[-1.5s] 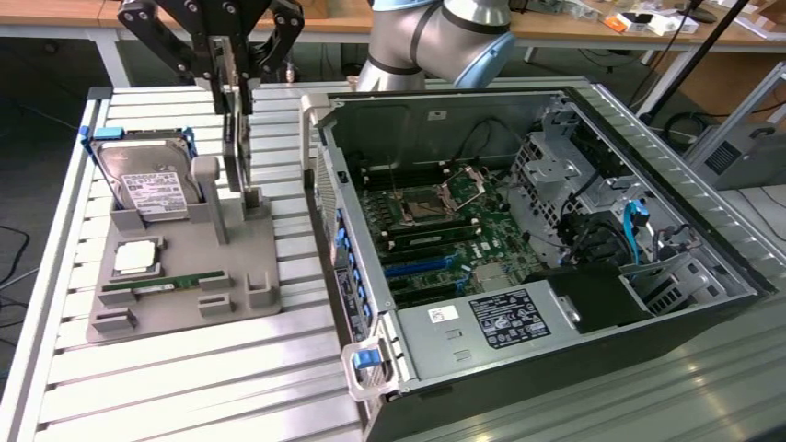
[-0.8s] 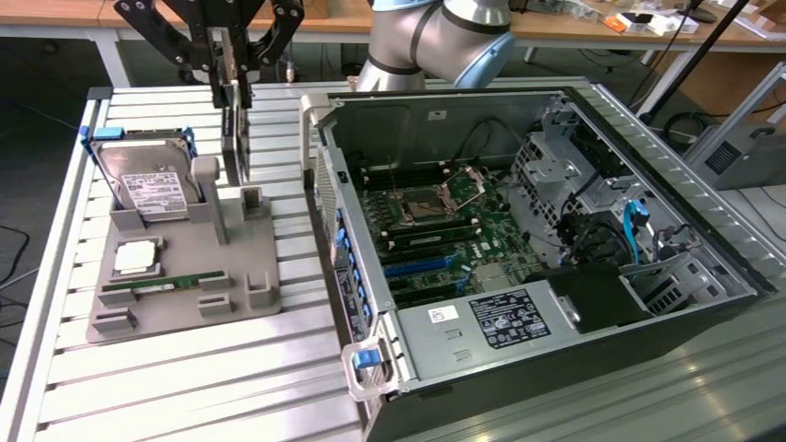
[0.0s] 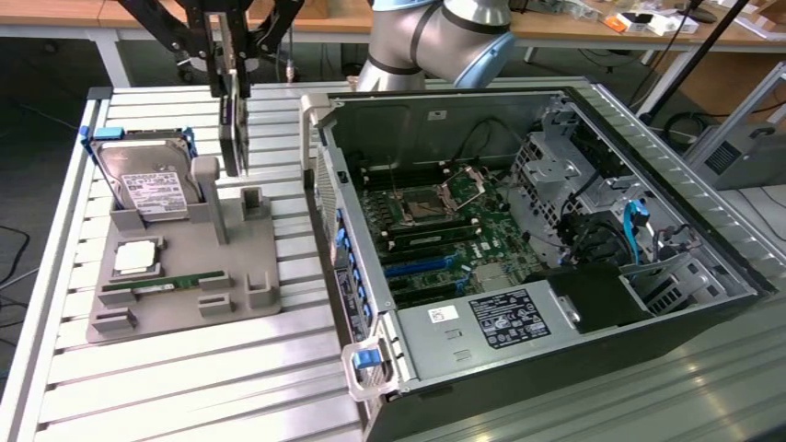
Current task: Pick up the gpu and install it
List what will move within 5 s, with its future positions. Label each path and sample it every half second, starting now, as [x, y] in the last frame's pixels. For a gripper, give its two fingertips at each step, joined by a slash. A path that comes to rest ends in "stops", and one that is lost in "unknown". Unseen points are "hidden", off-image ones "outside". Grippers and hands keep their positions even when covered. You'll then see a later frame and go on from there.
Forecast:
black graphics card: [232, 114] [232, 110] [231, 106] [230, 102] [230, 98] [229, 94] [229, 90] [228, 85] [227, 80] [226, 75] [225, 69]
gripper: [242, 90]/[222, 91] [241, 84]/[221, 85] [240, 80]/[220, 80] [240, 76]/[219, 76] [239, 72]/[218, 71] [239, 68]/[218, 67] [238, 63]/[217, 63] [238, 59]/[216, 59] [237, 55]/[215, 54] [236, 49]/[214, 49] [235, 42]/[213, 41]

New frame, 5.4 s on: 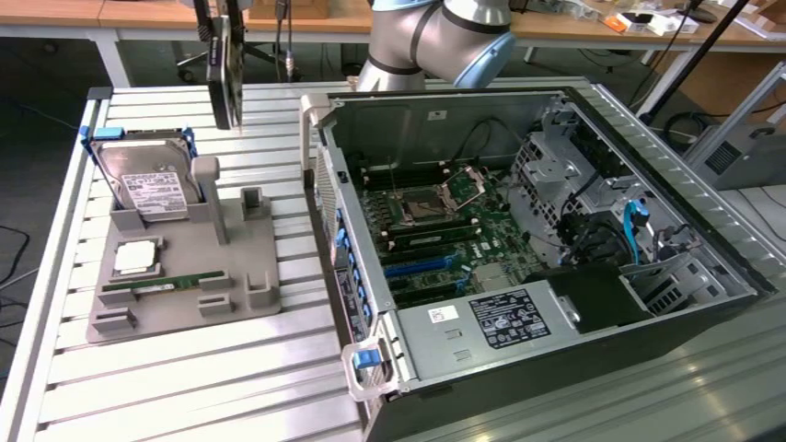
black graphics card: [225, 64] [224, 59] [223, 55] [222, 52] [221, 47] [220, 43] [219, 39] [218, 34] [217, 30] [216, 26] [215, 22]
gripper: [234, 36]/[212, 35] [233, 28]/[210, 27] [232, 21]/[209, 21] [231, 16]/[208, 15] [231, 10]/[207, 9] [229, 3]/[206, 2] outside outside outside outside outside

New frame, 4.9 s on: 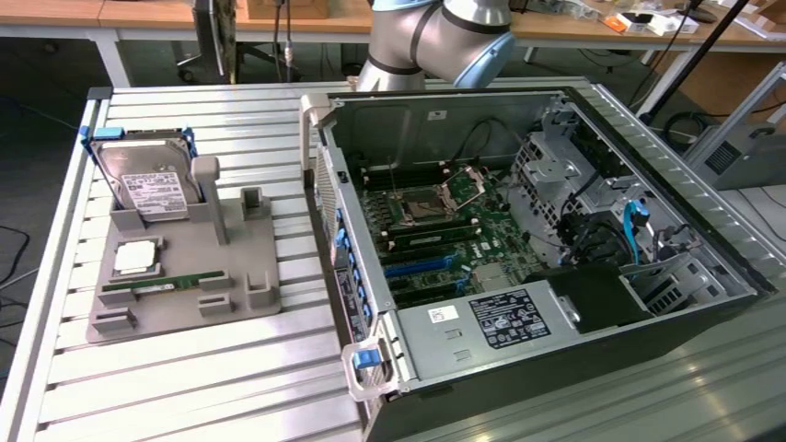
black graphics card: [215, 23] [214, 19] [215, 16] [224, 26] [230, 30] [233, 32] [238, 35] [242, 37] [249, 41] [257, 46] [264, 50]
gripper: outside outside outside outside outside outside outside outside outside [267, 6]/[243, 5] [272, 11]/[250, 10]

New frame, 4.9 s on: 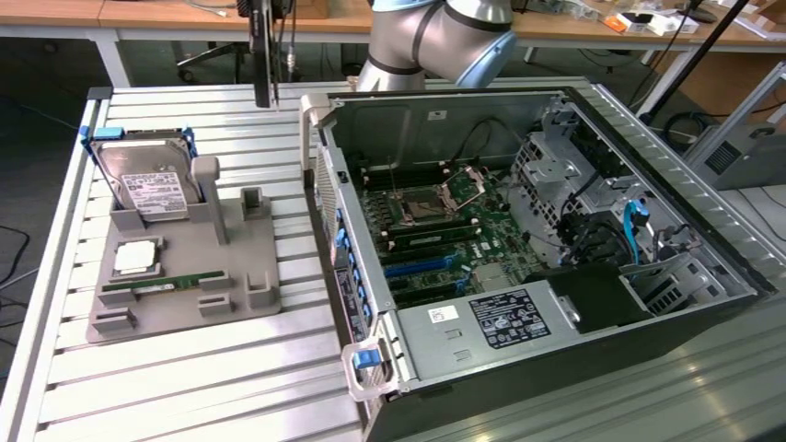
black graphics card: [263, 49] [270, 52] [278, 55] [287, 58] [296, 61] [310, 67] [328, 75] [342, 82] [348, 86] [354, 89] [360, 92]
gripper: [271, 10]/[248, 9] [278, 16]/[255, 15] [285, 20]/[263, 20] [291, 23]/[270, 23] [299, 27]/[277, 26] [330, 41]/[309, 40] [343, 46]/[323, 46] [350, 51]/[330, 50] [355, 54]/[336, 53] [361, 57]/[342, 57] [366, 60]/[347, 60]

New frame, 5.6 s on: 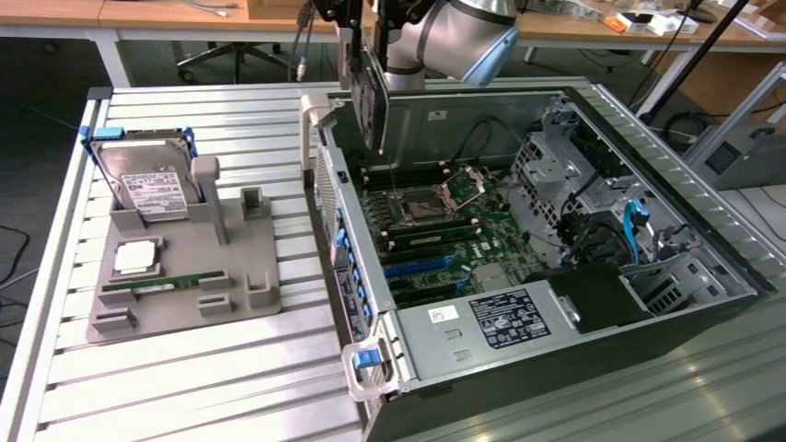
black graphics card: [367, 96] [373, 98] [379, 101] [385, 103] [391, 106] [398, 108] [406, 112] [415, 118] [424, 125] [430, 129] [434, 132]
gripper: [374, 65]/[355, 65] [380, 68]/[361, 68] [386, 71]/[368, 71] [391, 74]/[373, 74] [397, 76]/[379, 77] [403, 80]/[385, 80] [412, 84]/[395, 84] [420, 90]/[403, 90] [428, 98]/[412, 98] [434, 103]/[418, 103] [441, 107]/[425, 107]

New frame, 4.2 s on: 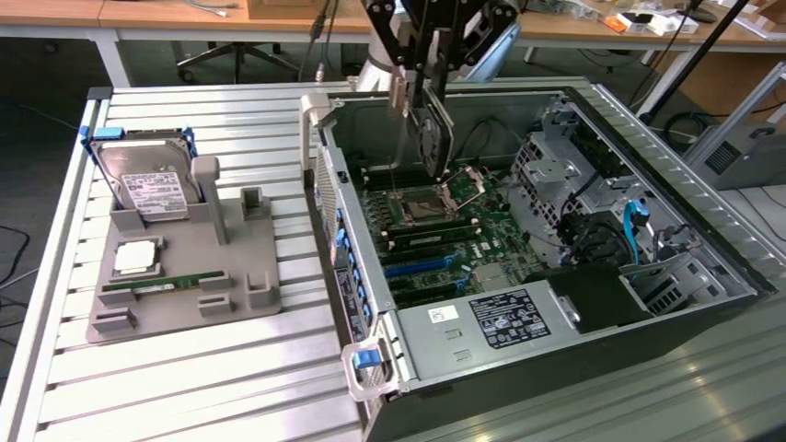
black graphics card: [427, 128] [432, 131] [436, 134] [441, 136] [445, 139] [449, 143] [453, 147] [458, 150] [461, 153] [464, 155] [469, 159]
gripper: [431, 100]/[414, 100] [438, 105]/[422, 105] [443, 108]/[427, 109] [446, 112]/[431, 112] [450, 115]/[434, 115] [453, 117]/[438, 118] [457, 121]/[442, 121] [461, 123]/[446, 124] [464, 126]/[449, 126] [467, 129]/[453, 129] [472, 133]/[458, 134]

